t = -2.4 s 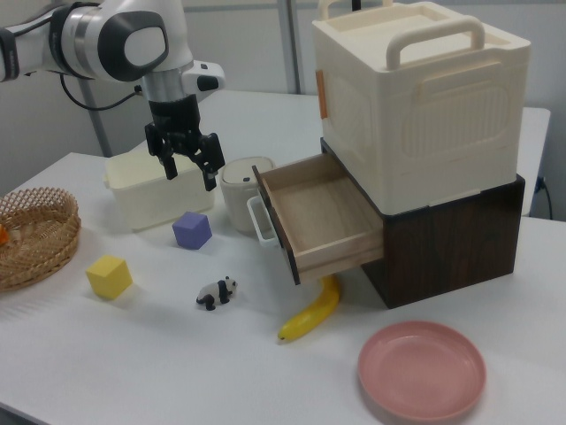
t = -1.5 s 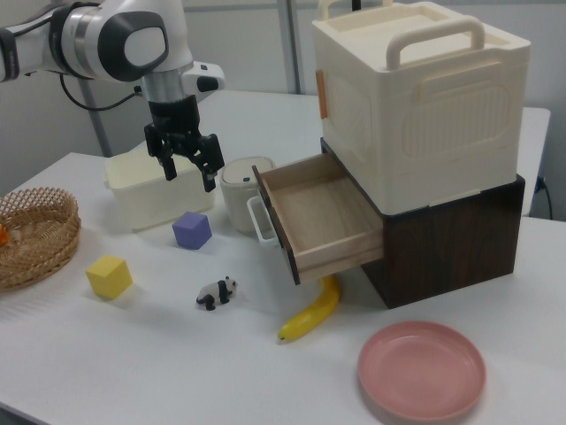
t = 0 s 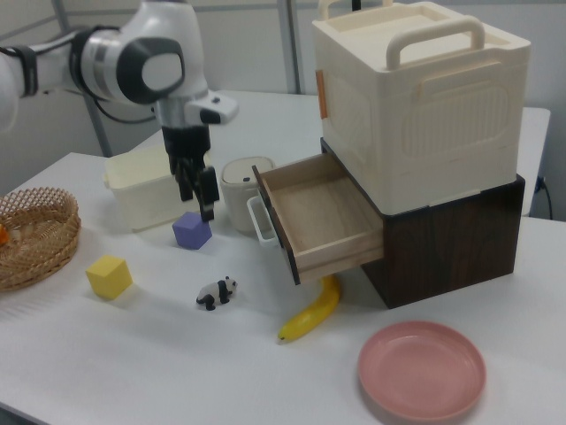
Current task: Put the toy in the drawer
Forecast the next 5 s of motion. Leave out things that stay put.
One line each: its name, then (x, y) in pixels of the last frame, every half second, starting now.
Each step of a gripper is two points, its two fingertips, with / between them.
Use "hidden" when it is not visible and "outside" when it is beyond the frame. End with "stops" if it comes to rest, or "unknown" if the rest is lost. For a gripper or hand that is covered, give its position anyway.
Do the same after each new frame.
toy panda: (217, 293) (217, 293) (217, 293) (217, 293) (217, 293) (217, 292) (214, 262) (211, 226) (209, 193) (239, 187) (269, 181)
gripper: (208, 221)/(189, 203) (228, 272)/(207, 253) (245, 295)/(223, 275) (236, 302)/(212, 283) (233, 309)/(213, 291) (228, 303)/(218, 296) (231, 273)/(221, 266) (228, 219)/(216, 213) (225, 203)/(213, 197) (235, 193)/(223, 187) (277, 185)/(266, 178)

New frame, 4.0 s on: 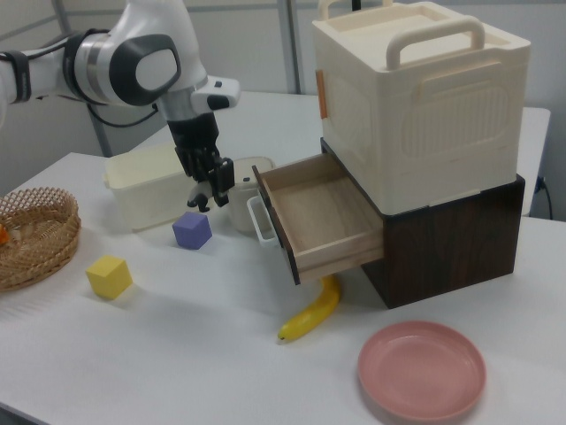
toy panda: (208, 193) (238, 187) (267, 182) (292, 182) (301, 193) (303, 204) (304, 214) stops
gripper: (225, 204)/(212, 198) (233, 194)/(222, 187) (276, 185)/(265, 178) (312, 187)/(302, 179) (313, 209)/(304, 201) (316, 224)/(307, 215) (320, 225)/(301, 206) (323, 195)/(303, 175) (299, 179)/(278, 161) (238, 190)/(211, 178) (185, 202)/(154, 195)

